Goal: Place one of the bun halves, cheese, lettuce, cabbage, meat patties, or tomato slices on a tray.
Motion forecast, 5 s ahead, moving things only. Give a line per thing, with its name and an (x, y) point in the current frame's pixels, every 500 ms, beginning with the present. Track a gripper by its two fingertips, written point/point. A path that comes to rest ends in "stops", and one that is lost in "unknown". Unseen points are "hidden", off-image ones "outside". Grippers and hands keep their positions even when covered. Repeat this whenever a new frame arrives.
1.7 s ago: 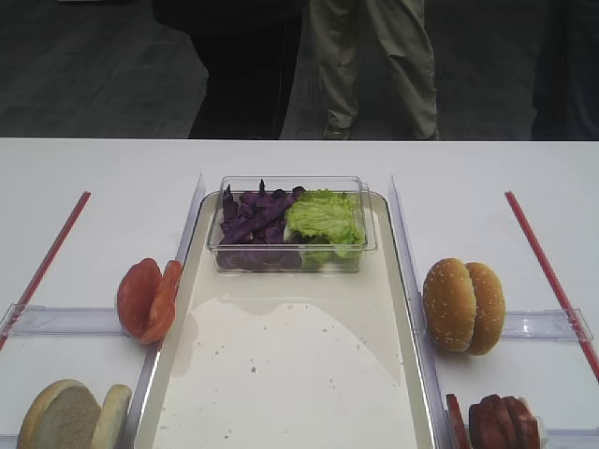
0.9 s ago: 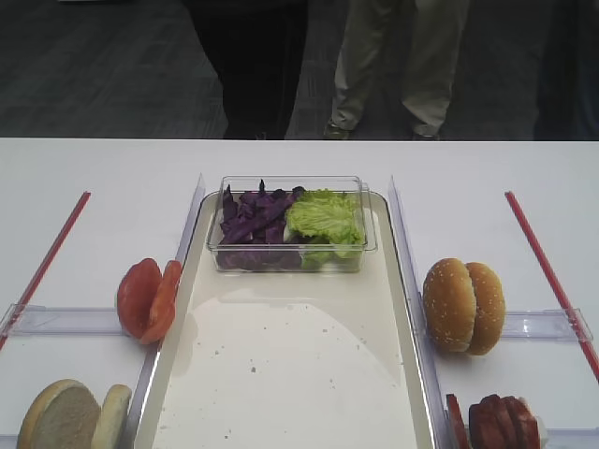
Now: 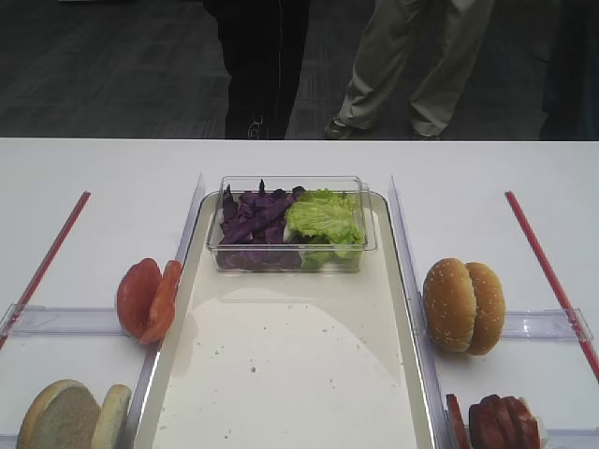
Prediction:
black robot gripper: outside outside outside (12, 341)/(0, 335) (39, 346)/(1, 339) (71, 368)/(7, 361) (103, 389)/(13, 382) (114, 400)/(20, 395) (124, 410)/(29, 405) (136, 421)/(42, 414) (146, 434)/(56, 424)

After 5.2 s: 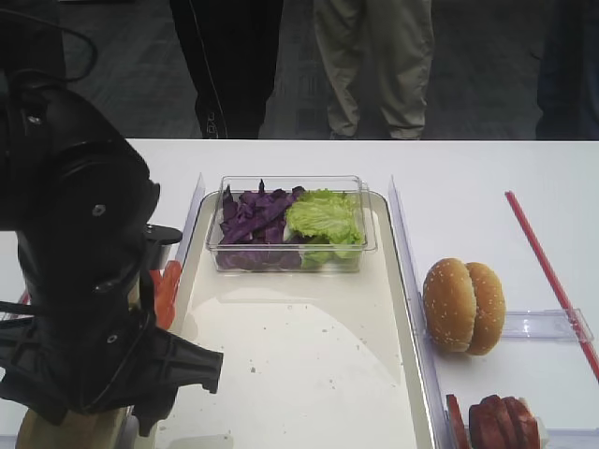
pale bun half: (110, 428) (110, 428) (110, 428) (107, 432) (106, 434) (106, 435) (107, 432) (112, 421) (152, 372) (210, 360) (288, 337)
black robot gripper: (145, 436)/(57, 424) (150, 437)/(68, 426) (138, 436)/(81, 428) (126, 434)/(92, 430) (119, 434)/(92, 430) (117, 434)/(92, 429) (118, 424)/(93, 419) (125, 401)/(102, 397) (162, 350)/(140, 346) (216, 343)/(194, 339) (289, 321)/(268, 319)

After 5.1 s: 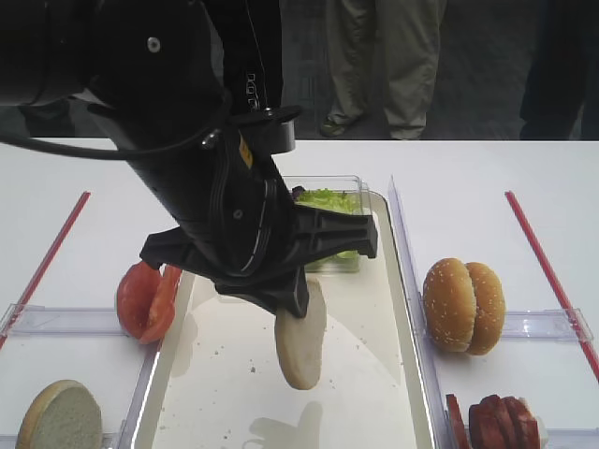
pale bun half: (300, 332) (341, 348) (353, 349) (330, 356) (322, 371) (319, 381) (310, 383) (308, 387) (310, 391) (312, 395) (313, 397)
black robot gripper: (301, 316)/(280, 314) (336, 333)/(314, 334) (345, 336)/(322, 338) (322, 344)/(300, 346) (314, 358)/(292, 360) (309, 367)/(289, 371) (297, 372)/(278, 375) (290, 370)/(266, 373) (284, 367)/(256, 371) (279, 365)/(245, 368) (239, 346)/(203, 348)

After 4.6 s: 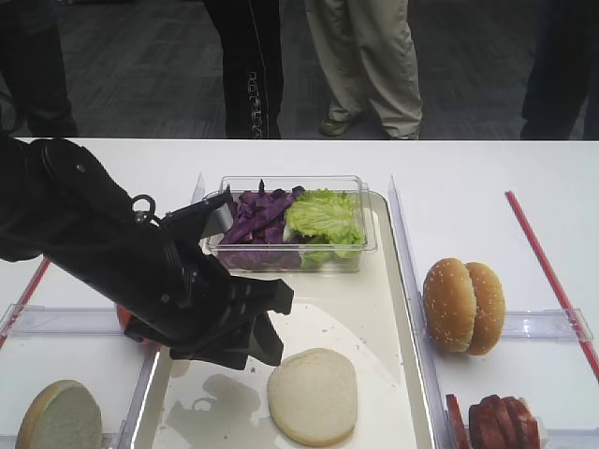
black robot gripper: (277, 364)/(242, 368) (225, 339)/(188, 341) (172, 314)/(133, 313) (120, 289)/(78, 286) (9, 286)/(0, 282) (0, 283)/(0, 279) outside outside outside outside outside

